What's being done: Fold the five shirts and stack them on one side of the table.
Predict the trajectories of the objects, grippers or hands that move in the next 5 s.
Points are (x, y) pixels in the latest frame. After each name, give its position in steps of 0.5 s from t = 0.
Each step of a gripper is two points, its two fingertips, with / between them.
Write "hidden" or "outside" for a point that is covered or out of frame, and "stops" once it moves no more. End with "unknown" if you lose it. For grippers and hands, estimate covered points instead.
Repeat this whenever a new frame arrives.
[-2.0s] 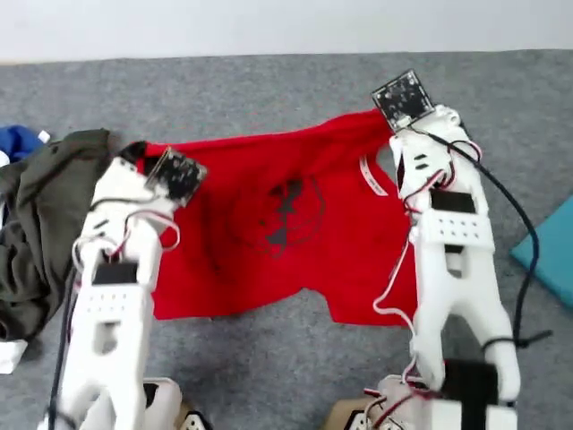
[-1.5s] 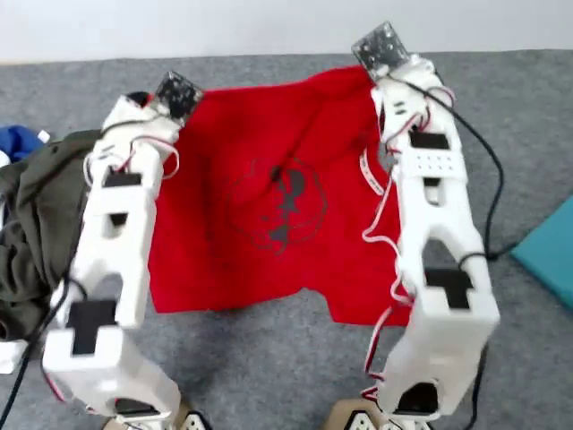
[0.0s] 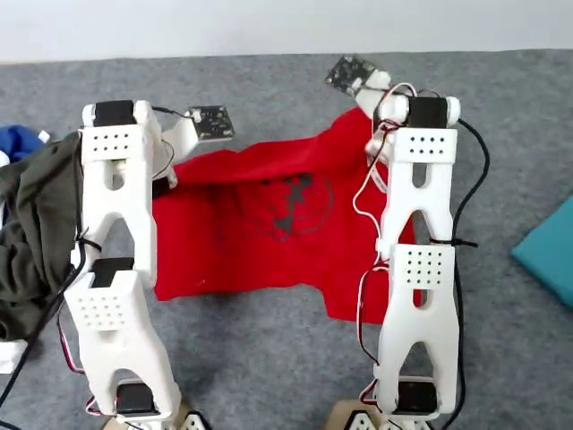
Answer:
red T-shirt: (294, 219) (294, 223) (294, 231) (293, 236) (292, 240) (292, 243) (295, 248) (294, 249) (294, 247) (294, 241) (294, 237)
left gripper: (155, 185)/(157, 190) (155, 206)/(156, 211) (152, 234)/(153, 239) (149, 247)/(150, 252) (150, 249)/(151, 254) (153, 255)/(154, 260) (151, 247)/(151, 259) (144, 228)/(149, 243) (139, 218)/(147, 233) (140, 222)/(147, 237) (141, 225)/(148, 239)
right gripper: (388, 143)/(390, 140) (399, 156)/(403, 152) (399, 206)/(401, 202) (400, 243)/(403, 240) (399, 290)/(401, 286) (399, 306)/(402, 302) (411, 286)/(415, 282) (402, 251)/(406, 248) (390, 221)/(394, 218) (389, 202)/(395, 198) (391, 192)/(401, 185)

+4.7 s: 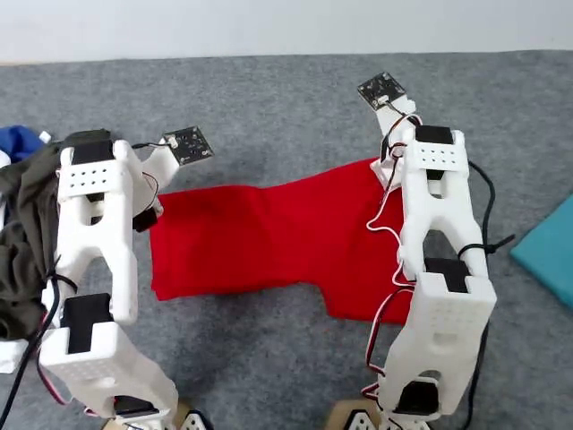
left gripper: (141, 225)/(148, 239) (141, 225)/(148, 239) (149, 225)/(157, 238) (171, 224)/(181, 236) (165, 213)/(175, 224) (153, 195)/(164, 206) (167, 173)/(179, 184) (222, 178)/(233, 189) (289, 208)/(296, 222) (342, 266)/(343, 283) (344, 286)/(342, 308)
right gripper: (389, 195)/(397, 190) (392, 189)/(404, 181) (384, 188)/(398, 178) (356, 196)/(371, 186) (355, 192)/(369, 183) (354, 184)/(369, 174) (363, 165)/(378, 155) (447, 152)/(464, 149) (540, 202)/(551, 207) outside outside

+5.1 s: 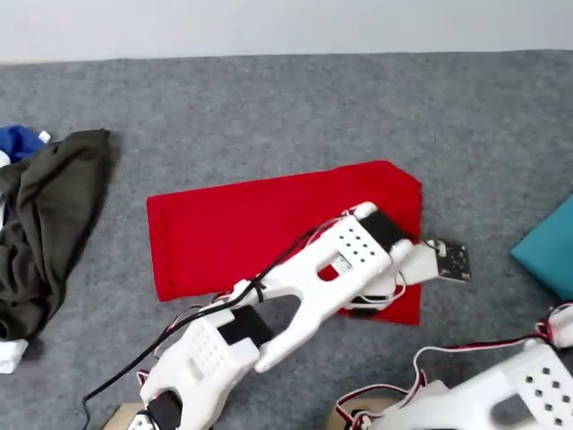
red T-shirt: (294, 235) (294, 235) (294, 235) (294, 235) (289, 231) (284, 228) stops
left gripper: (345, 288)/(342, 312) (351, 301)/(348, 325) (353, 299)/(351, 315) (354, 297)/(353, 304) (350, 269)/(350, 275) (335, 247)/(336, 252) (329, 233)/(331, 246) (324, 227)/(328, 245) (316, 216)/(322, 233) (329, 217)/(334, 233) (324, 237)/(327, 247)

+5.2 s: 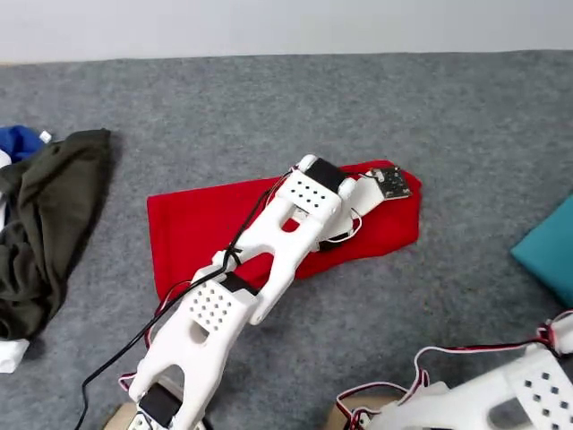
left gripper: (317, 246)/(320, 254) (333, 232)/(336, 238) (333, 237)/(336, 244) (333, 202)/(336, 208) (192, 222)/(197, 226) (52, 242)/(58, 245) (36, 272)/(42, 275) (20, 302)/(25, 305) (4, 331)/(8, 335) stops
right gripper: outside outside outside outside outside (405, 285)/(424, 284) (323, 274)/(343, 269) (241, 262)/(261, 254) (158, 251)/(179, 238) (154, 258)/(175, 244) (151, 262)/(171, 250)

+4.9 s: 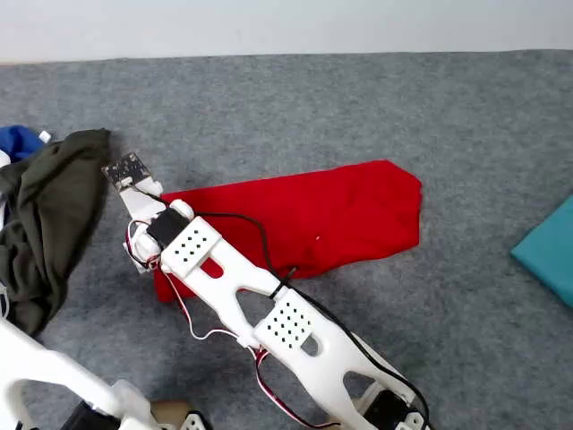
red T-shirt: (281, 228) (278, 229) (278, 230) (288, 222) (305, 210) (321, 209) (336, 212) (343, 210) (350, 208) (354, 206) (346, 207)
left gripper: (4, 331)/(8, 335) (4, 331)/(8, 335) (4, 331)/(8, 335) (7, 327)/(11, 331) (11, 320)/(16, 324) (13, 320)/(17, 323) stops
right gripper: (150, 263)/(172, 249) (155, 259)/(167, 251) (165, 255)/(170, 251) (197, 228)/(203, 225) (246, 186)/(252, 184) (293, 180)/(299, 178) (343, 182)/(348, 181) (367, 180)/(373, 179) (392, 178)/(397, 176) (400, 174)/(406, 172) (380, 172)/(385, 169)

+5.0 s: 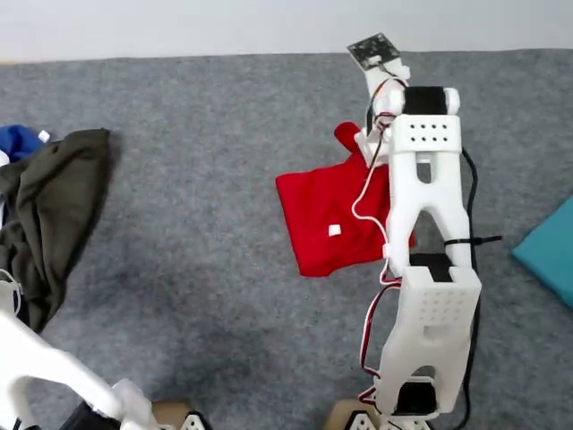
red T-shirt: (346, 207) (357, 207) (349, 212) (349, 212) (349, 212) (349, 212) (348, 213) (348, 213) (350, 213) (358, 213) (362, 213)
left gripper: (16, 321)/(21, 324) (16, 321)/(21, 324) (16, 321)/(21, 324) (22, 317)/(26, 320) (28, 313)/(32, 316) (28, 312)/(32, 316) (28, 311)/(33, 315) (29, 310)/(33, 314) (30, 306)/(35, 309) (38, 300)/(43, 303) (39, 299)/(45, 302)
right gripper: (380, 172)/(385, 169) (410, 185)/(419, 182) (376, 174)/(395, 166) (342, 186)/(364, 179) (324, 200)/(350, 196) (331, 213)/(361, 209) (336, 211)/(368, 207) (342, 210)/(375, 206) (372, 218)/(405, 217) (405, 228)/(438, 232) (430, 233)/(473, 241)

